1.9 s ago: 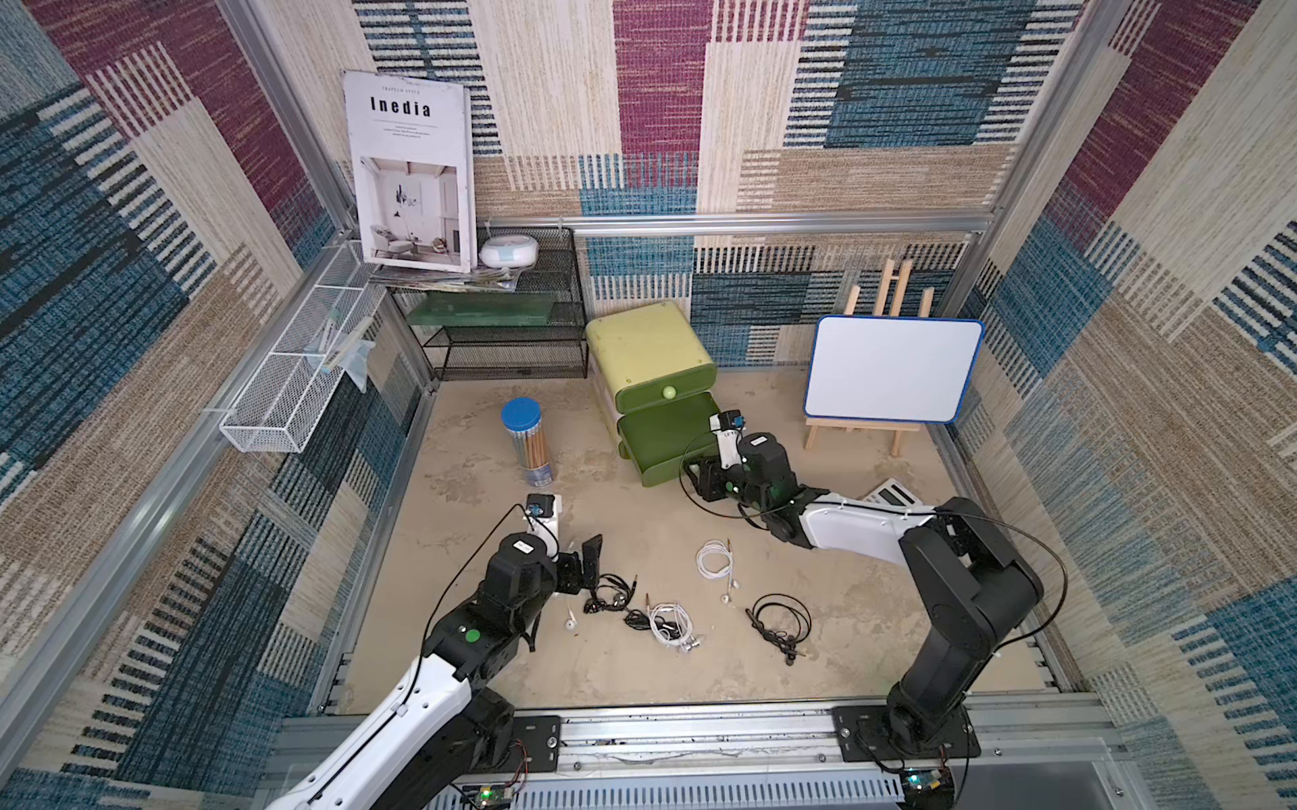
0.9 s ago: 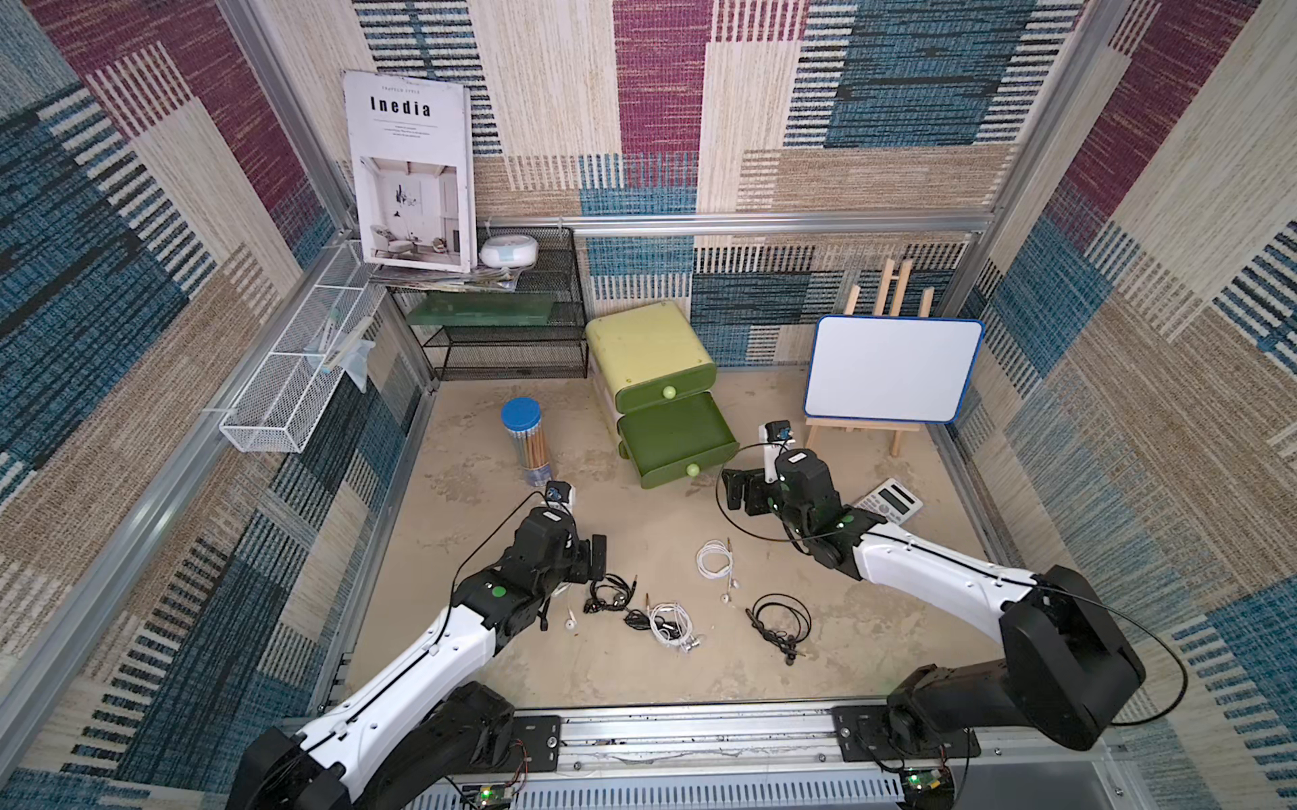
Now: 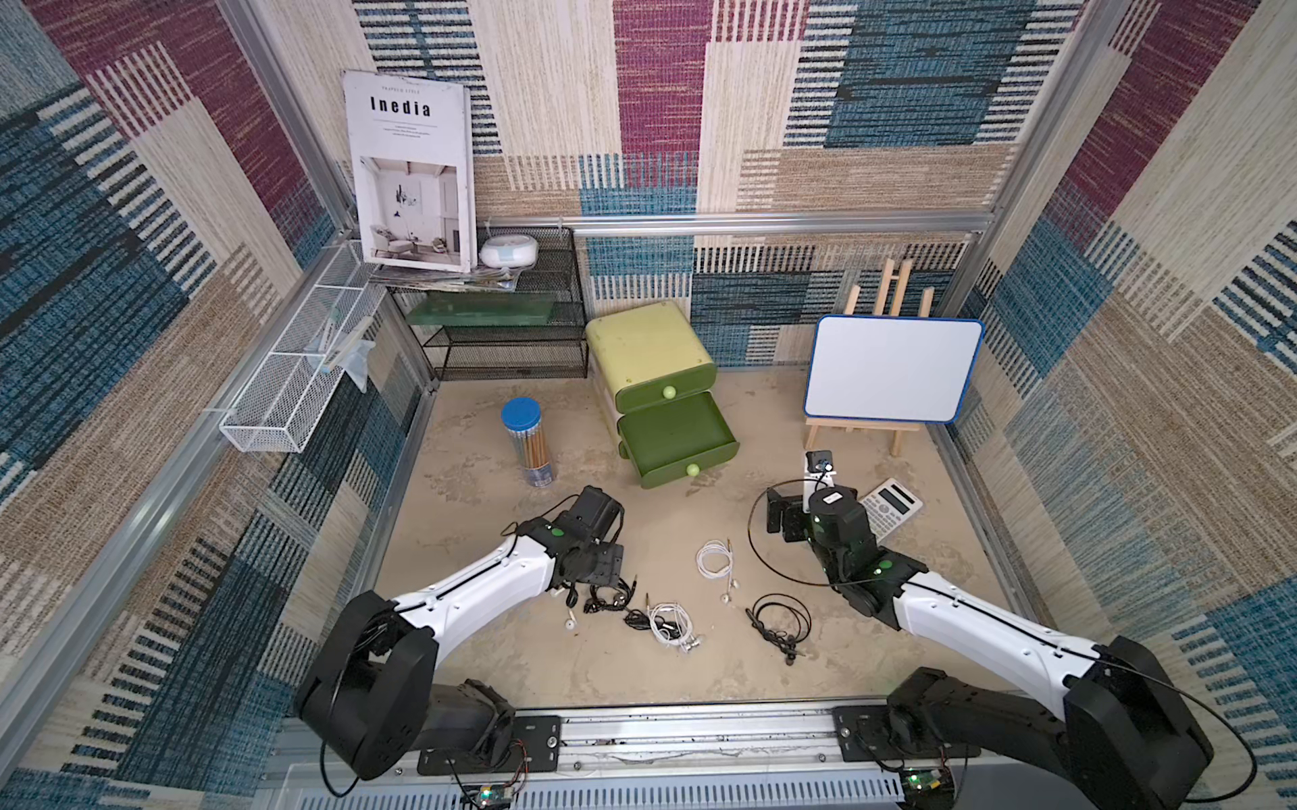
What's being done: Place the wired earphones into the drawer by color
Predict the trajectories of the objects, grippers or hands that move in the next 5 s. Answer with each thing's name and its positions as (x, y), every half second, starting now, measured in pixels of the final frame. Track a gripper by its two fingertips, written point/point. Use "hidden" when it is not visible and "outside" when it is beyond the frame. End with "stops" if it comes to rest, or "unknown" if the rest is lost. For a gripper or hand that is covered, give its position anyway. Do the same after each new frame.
white wired earphones: (567, 593) (567, 593) (567, 593) (567, 593) (567, 592) (571, 569) (584, 524) (617, 459) (645, 432) (664, 436) (673, 443)
robot's left gripper: (568, 560)/(612, 566) (578, 566)/(608, 570) (574, 573)/(600, 572) (580, 569)/(587, 568) (581, 569)/(584, 569) (575, 548)/(579, 548) (583, 515)/(587, 515) (628, 445)/(631, 445) (668, 416)/(671, 417) (679, 424)/(682, 425) (681, 433)/(684, 435)

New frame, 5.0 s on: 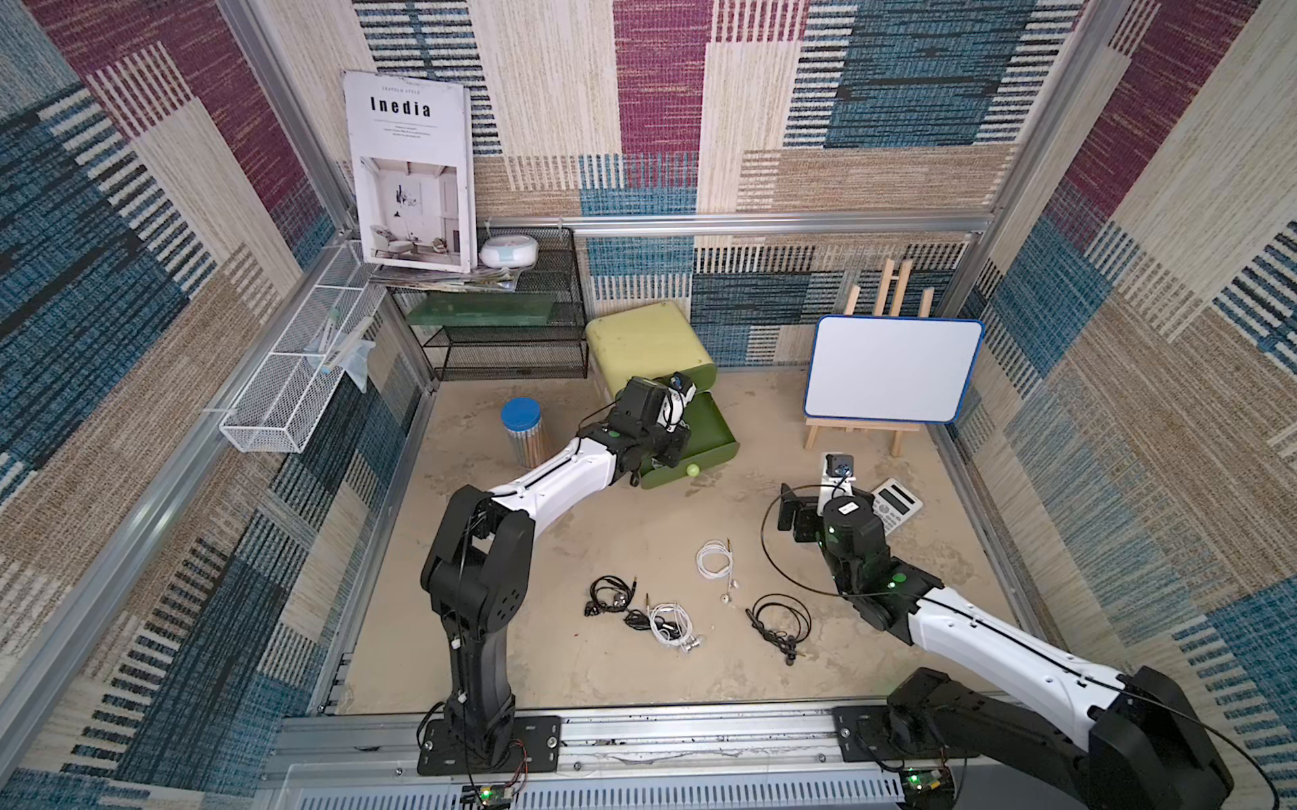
white wired earphones: (715, 565) (715, 565) (715, 565) (715, 565) (715, 565) (715, 565) (715, 565) (715, 565) (717, 564) (720, 550) (724, 516)
robot's left gripper: (681, 433)/(684, 435) (669, 424)/(687, 433) (612, 460)/(662, 475) (562, 525)/(614, 536) (555, 536)/(607, 546) stops
robot's right gripper: (784, 487)/(839, 486) (780, 488)/(834, 485) (758, 501)/(804, 492) (722, 525)/(758, 520) (717, 550)/(745, 547) (717, 560)/(737, 556) (720, 563)/(737, 560) (723, 557)/(732, 555) (728, 557)/(732, 556) (734, 545)/(736, 544) (738, 510)/(741, 510)

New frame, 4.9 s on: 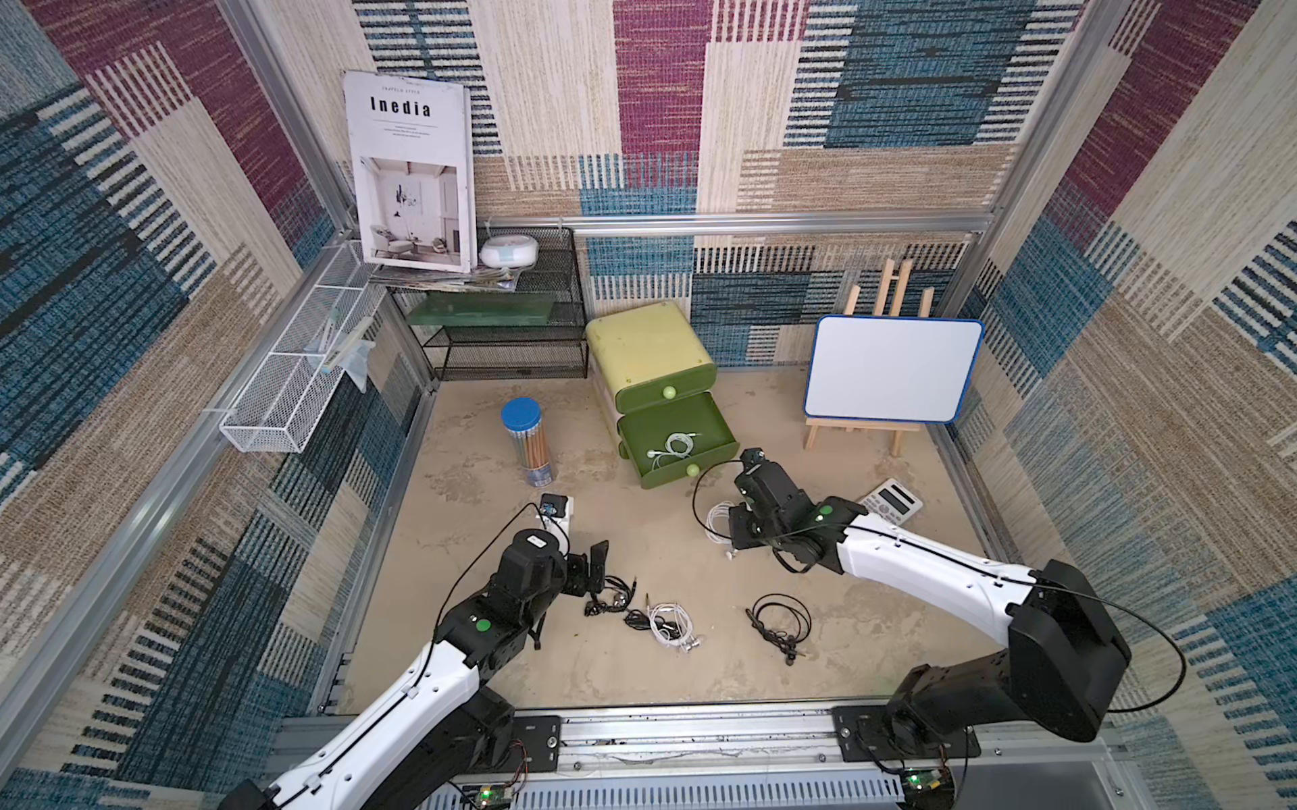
white wired earphones: (723, 524) (726, 482) (701, 439) (680, 412) (673, 422) (672, 432) stops
robot's left gripper: (553, 535)/(606, 544) (558, 535)/(611, 546) (563, 537)/(614, 549) (563, 537)/(615, 549) (564, 537)/(615, 550) (563, 536)/(615, 549) (563, 536)/(614, 549) (563, 535)/(614, 548) (569, 549)/(619, 556) (600, 582)/(648, 586) (622, 620)/(665, 626)
robot's right gripper: (737, 519)/(740, 519) (742, 476)/(744, 475) (718, 422)/(721, 422) (692, 402)/(694, 401) (682, 417)/(685, 416) (684, 426)/(687, 426) (684, 428)/(687, 427) (685, 424)/(701, 420) (731, 446)/(756, 443) (775, 484)/(804, 481) (782, 488)/(815, 484)

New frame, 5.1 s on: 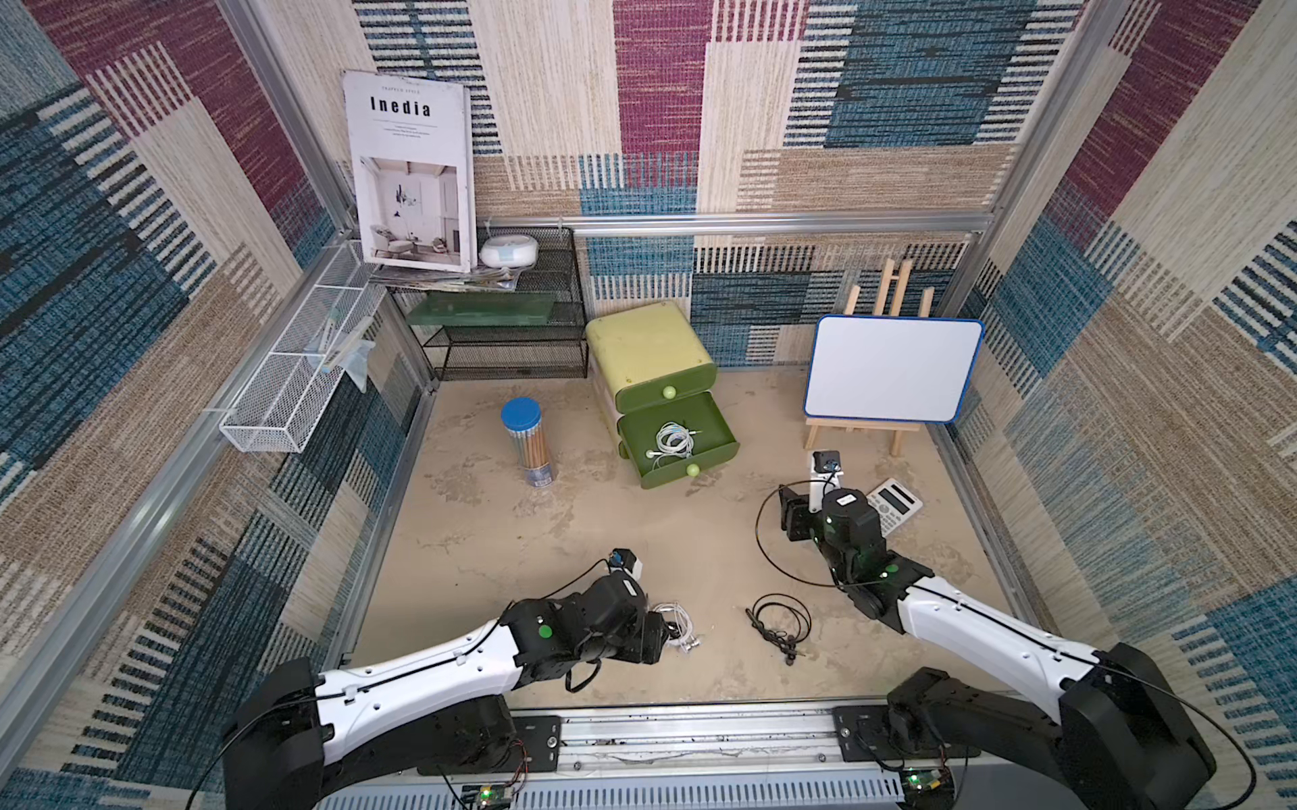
white wired earphones: (673, 626) (673, 626) (673, 626) (673, 626) (680, 626) (681, 603) (681, 573) (681, 544) (669, 492) (665, 445) (668, 435)
robot's left gripper: (624, 626)/(667, 632) (642, 636)/(678, 641) (641, 635)/(674, 636) (654, 635)/(676, 635) (665, 634)/(674, 634) (676, 628)/(679, 628) (677, 607)/(681, 607) (679, 556)/(683, 557) (655, 492)/(659, 492) (651, 446)/(654, 446) (663, 439)/(666, 438)

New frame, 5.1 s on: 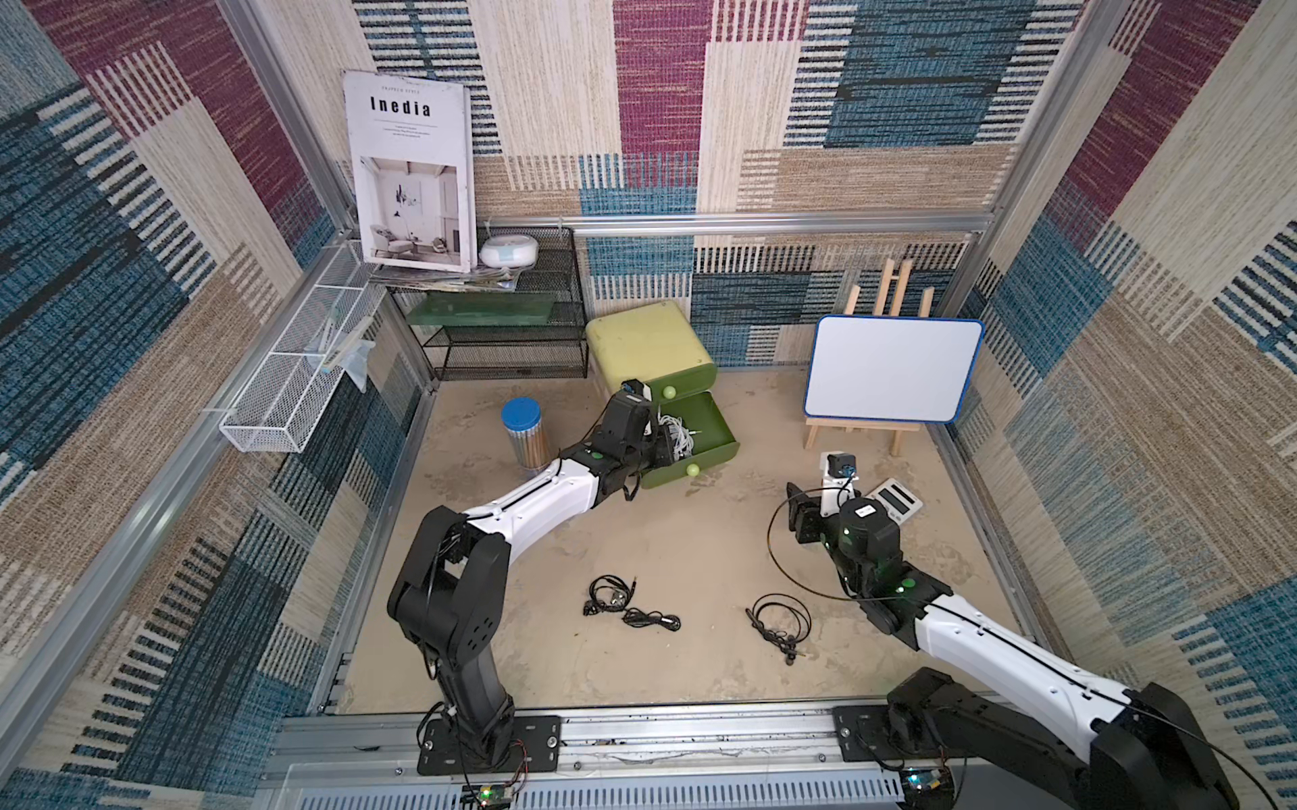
white wired earphones: (673, 446) (673, 446) (673, 446) (673, 446) (673, 446) (673, 446) (671, 443) (669, 441) (667, 439) (661, 427) (656, 414)
white wired earphones: (673, 439) (673, 439) (673, 439) (673, 439) (673, 439) (673, 439) (671, 437) (670, 435) (669, 433) (663, 421) (658, 410)
white wired earphones: (669, 435) (671, 437) (671, 440) (671, 441) (671, 441) (671, 441) (669, 439) (667, 437) (665, 435) (659, 423) (654, 412)
green middle drawer: (677, 437) (677, 437) (677, 437) (677, 437) (677, 437) (677, 437) (676, 435) (674, 433) (673, 431) (667, 419) (662, 407)
robot's left gripper: (665, 441)/(669, 440) (671, 444)/(674, 443) (658, 436)/(682, 432) (615, 467)/(659, 467) (574, 522)/(625, 528) (573, 526)/(624, 533) (580, 525)/(629, 535) stops
robot's right gripper: (789, 486)/(823, 482) (790, 485)/(823, 482) (787, 488)/(821, 484) (765, 481)/(796, 476) (728, 479)/(754, 474) (702, 477)/(722, 472) (688, 470)/(705, 466) (684, 469)/(699, 466) (681, 459)/(696, 457) (675, 445)/(690, 442) (668, 430)/(683, 429)

